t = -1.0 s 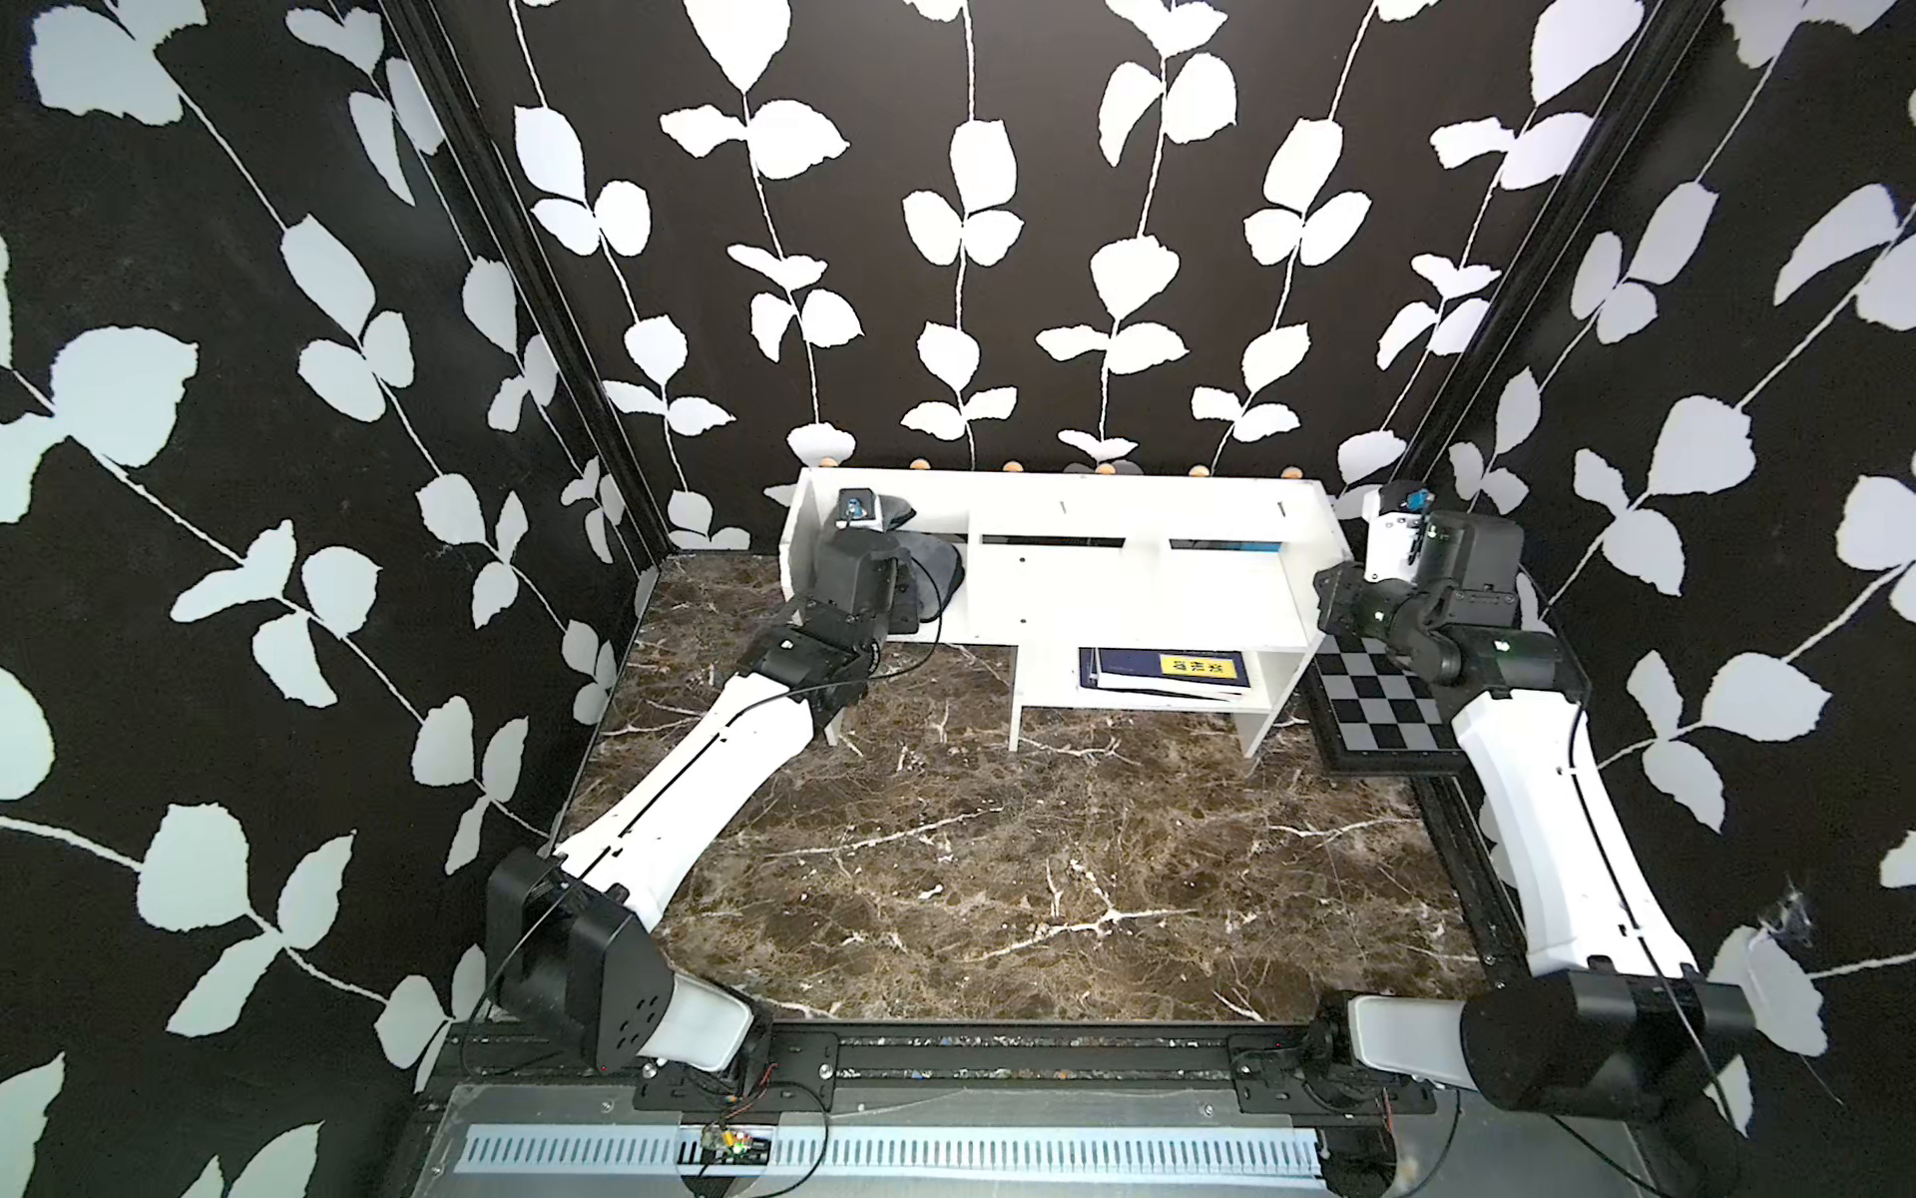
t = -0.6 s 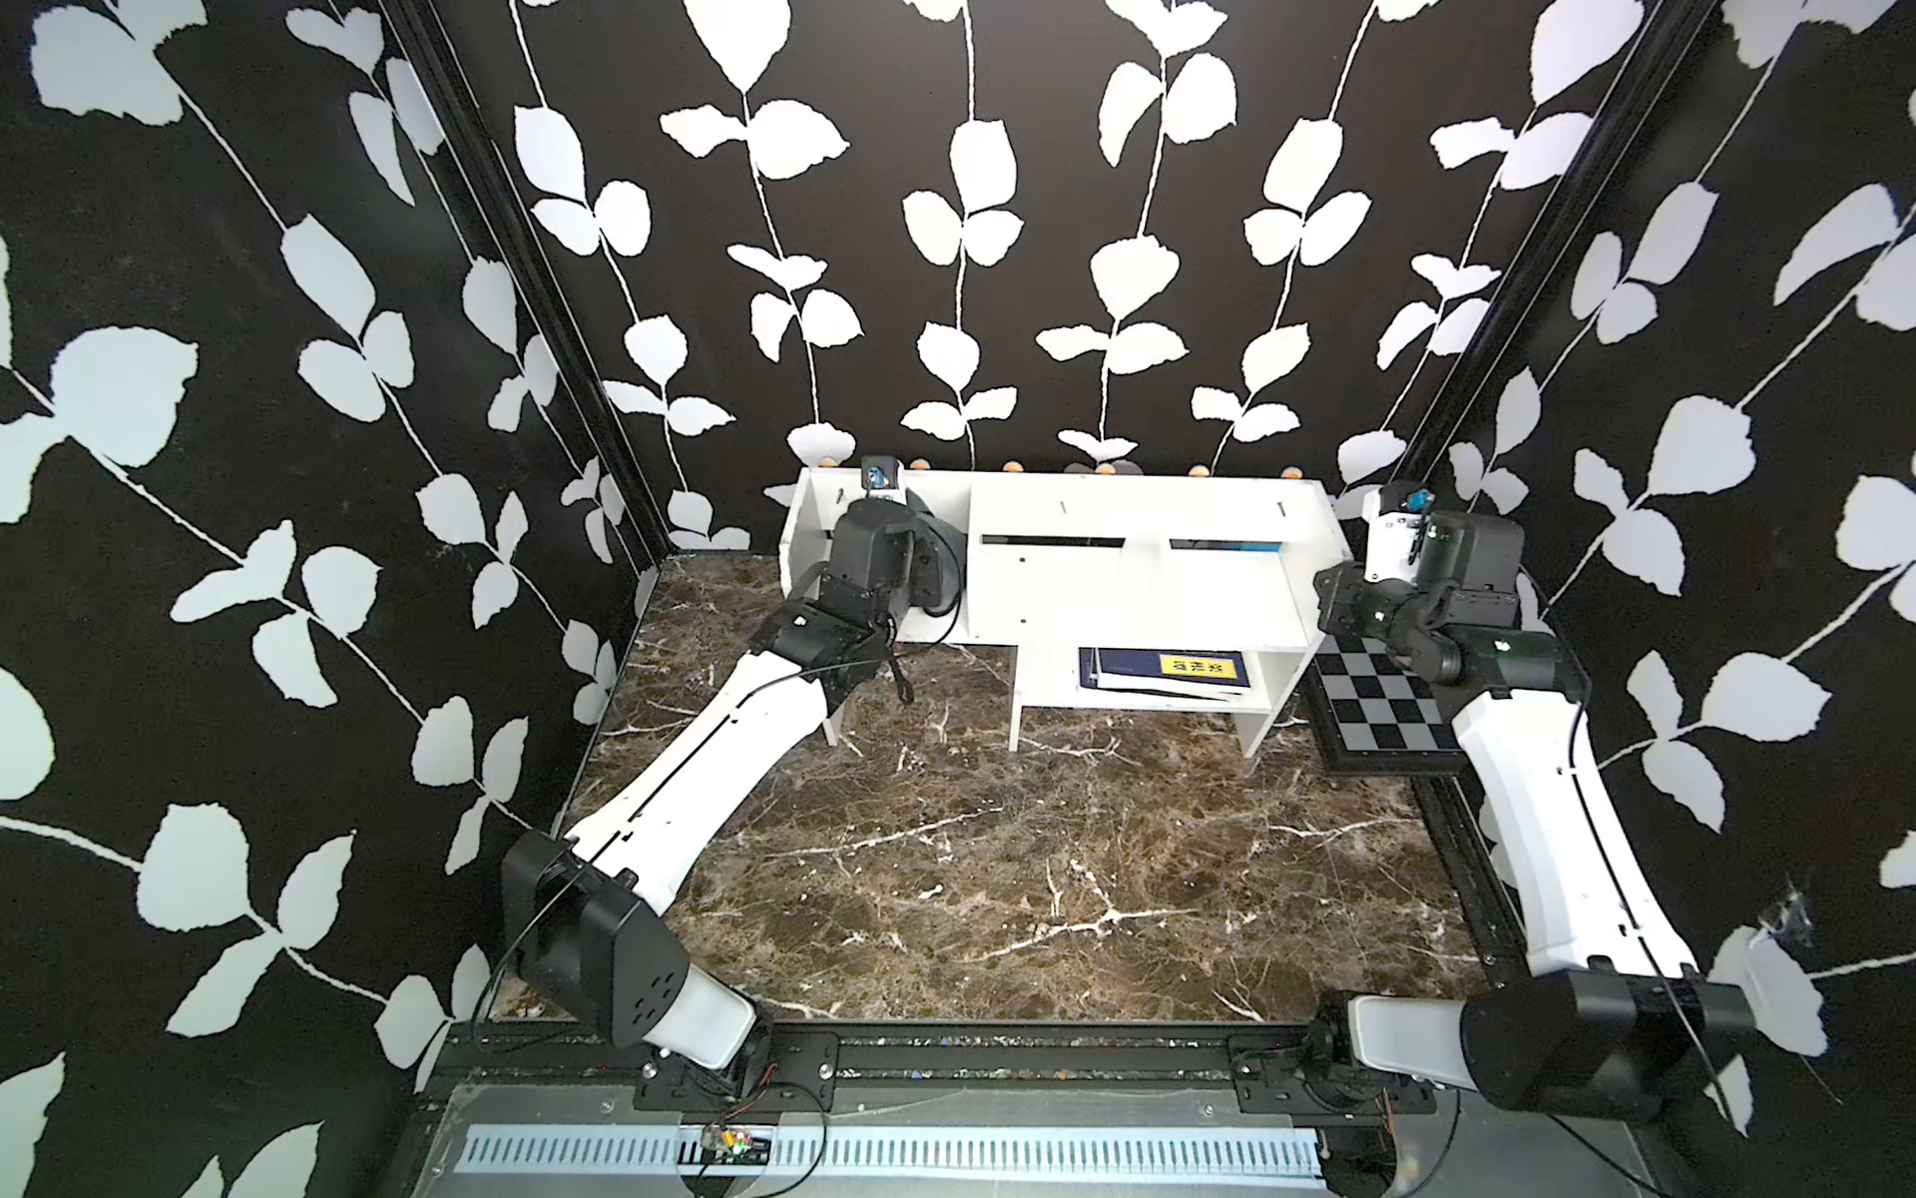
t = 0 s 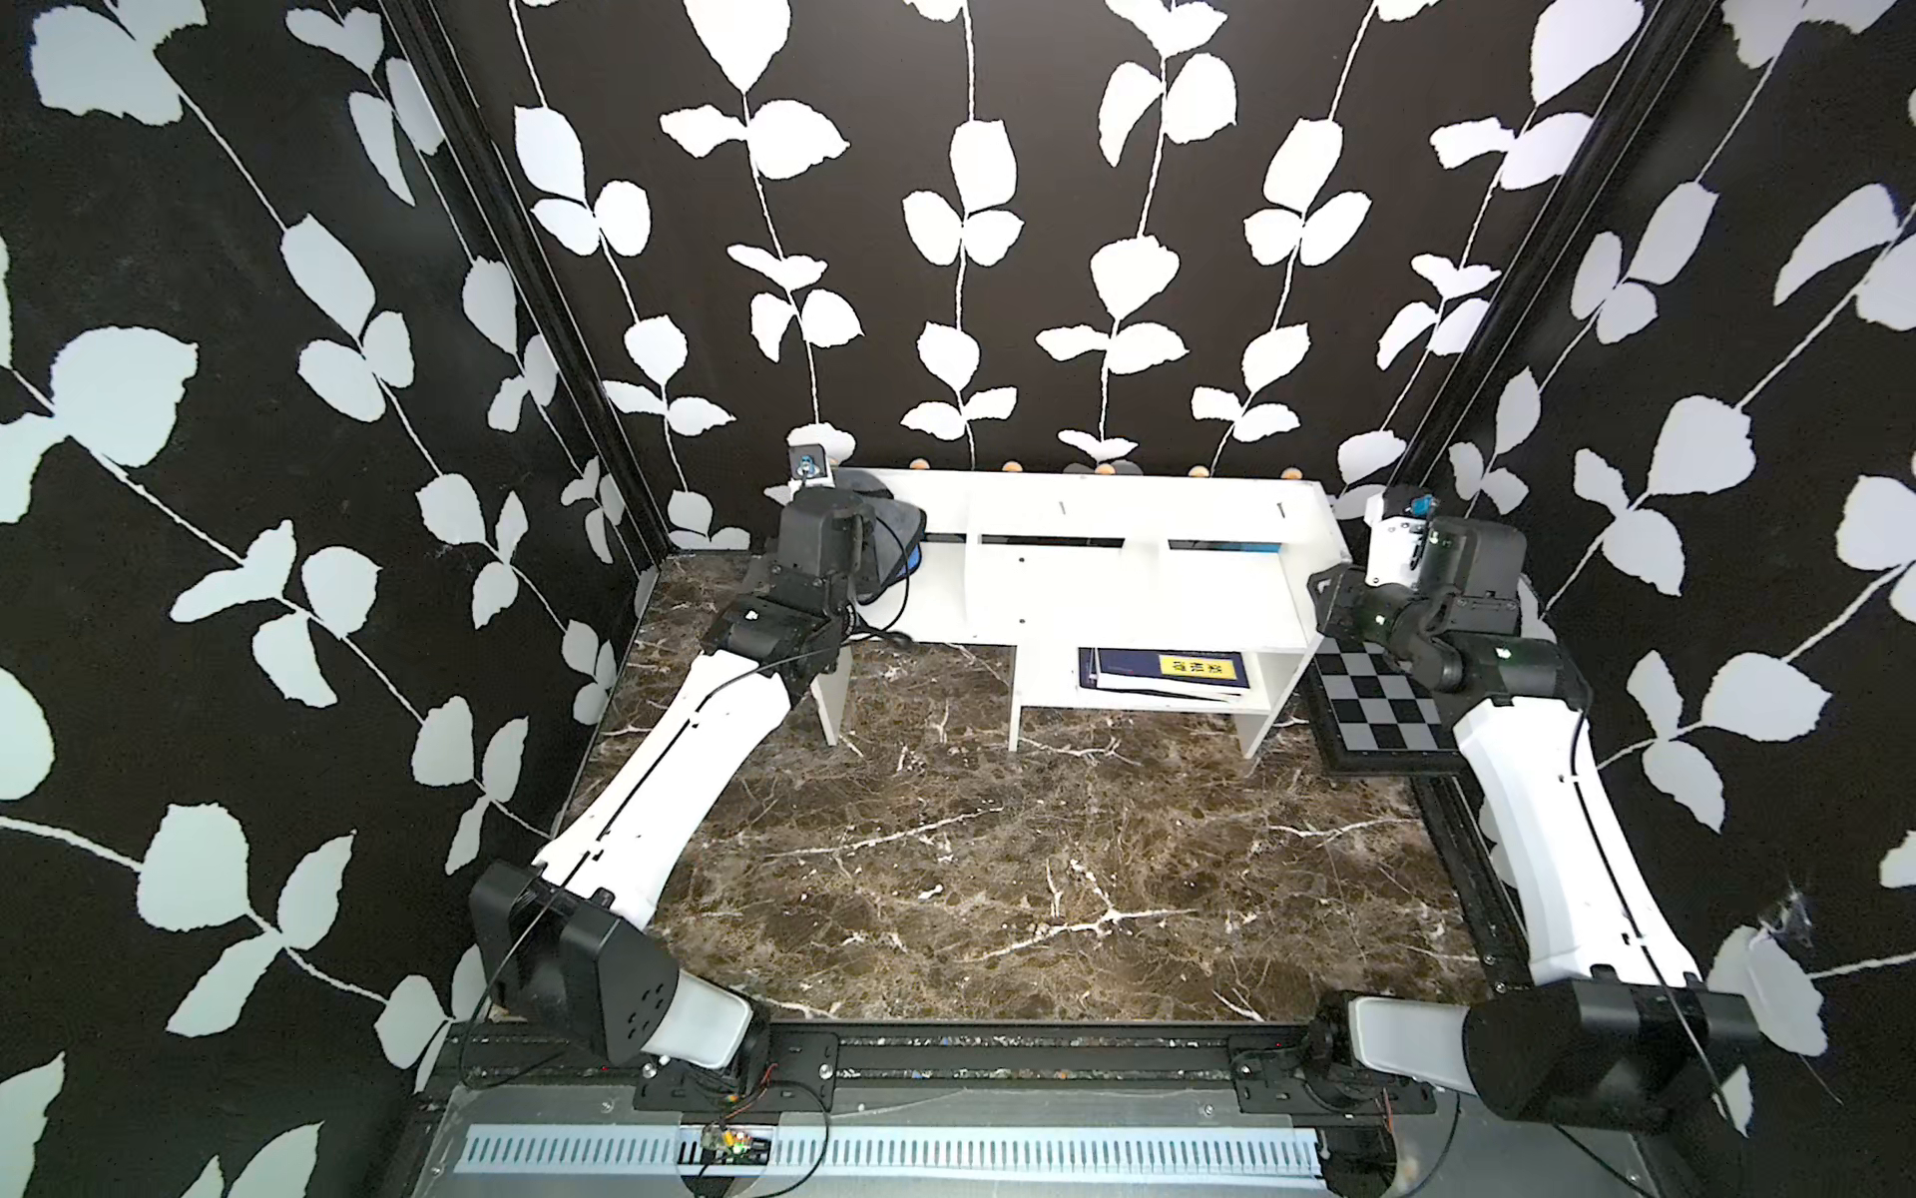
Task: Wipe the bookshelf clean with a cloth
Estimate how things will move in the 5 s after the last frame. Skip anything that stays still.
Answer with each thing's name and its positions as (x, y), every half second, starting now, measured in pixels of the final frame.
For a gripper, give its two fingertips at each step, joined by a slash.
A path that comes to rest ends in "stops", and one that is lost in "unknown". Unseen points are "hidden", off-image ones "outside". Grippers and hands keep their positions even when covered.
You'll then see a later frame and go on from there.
gray and blue cloth: (874, 533) (900, 550) (900, 546) (889, 537) (894, 553) (860, 571) (874, 715) (902, 791) (919, 776) stops
left gripper: (847, 524)/(862, 530) (883, 539)/(898, 545) (881, 535)/(896, 541) (860, 534)/(875, 540) (864, 559)/(877, 565) (817, 570)/(827, 578) (838, 701)/(847, 712) (863, 751)/(880, 754) (859, 700)/(889, 688) (747, 720)/(803, 717) (736, 724)/(810, 729)
right gripper: (1317, 623)/(1314, 575) (1304, 634)/(1303, 588) (1298, 657)/(1296, 610) (1299, 685)/(1296, 637) (1298, 696)/(1295, 648) (1291, 706)/(1282, 657) (1266, 746)/(1257, 698) (1259, 785)/(1258, 739) (1273, 812)/(1279, 764) (1310, 791)/(1359, 774) (1272, 739)/(1347, 741)

